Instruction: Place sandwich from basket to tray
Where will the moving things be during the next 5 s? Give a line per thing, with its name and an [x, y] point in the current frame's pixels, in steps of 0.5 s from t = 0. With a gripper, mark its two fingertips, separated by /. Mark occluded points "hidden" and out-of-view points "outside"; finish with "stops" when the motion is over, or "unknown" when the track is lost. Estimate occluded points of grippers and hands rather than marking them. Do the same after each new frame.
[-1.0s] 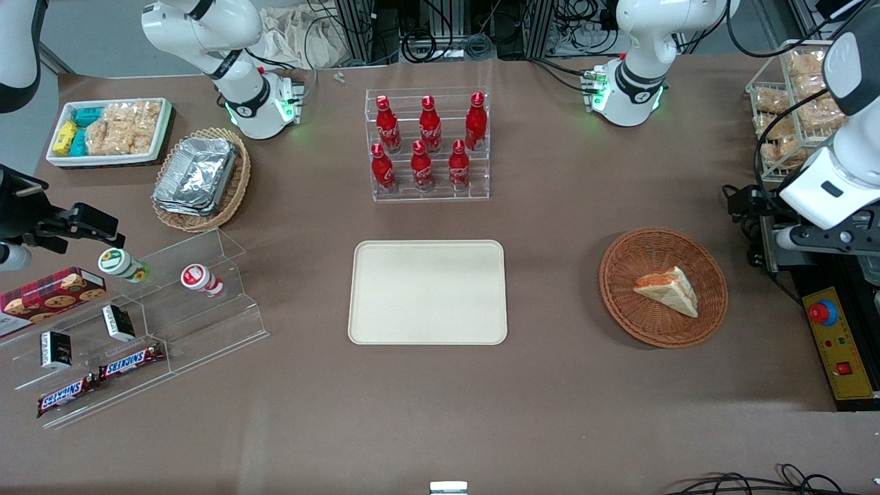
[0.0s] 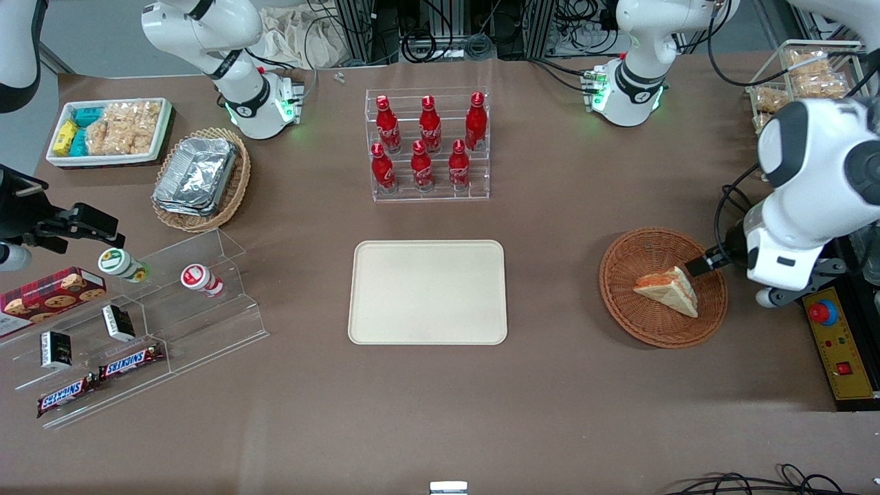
triangular sandwich: [670, 290] [670, 290] [670, 290] [670, 290] [669, 294] [667, 302] [688, 295] [683, 278] [583, 261] hidden hidden
gripper: [697, 275]/[737, 254] [678, 300]/[703, 270] [670, 306]/[691, 276] [669, 303]/[690, 273] [664, 309]/[680, 280] [666, 311]/[672, 299] [687, 302]/[694, 295] [687, 284]/[696, 278] [572, 266]/[582, 263] [500, 280]/[507, 279] [488, 290]/[495, 290]

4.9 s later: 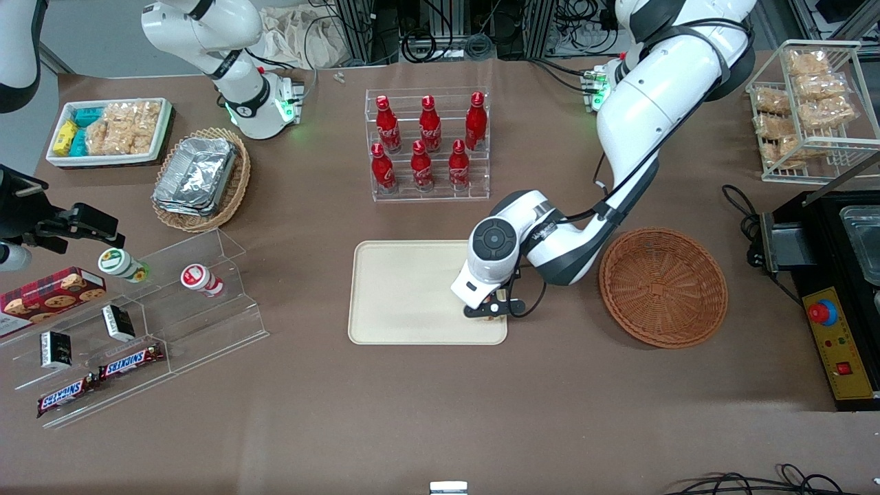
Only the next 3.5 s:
gripper: [486, 288]/[493, 287] [488, 291]/[495, 291] [479, 290]/[486, 290] [467, 295]/[495, 293] [507, 307]/[546, 296] [620, 289]/[666, 275] [719, 248]/[773, 244] [725, 237]/[780, 241]

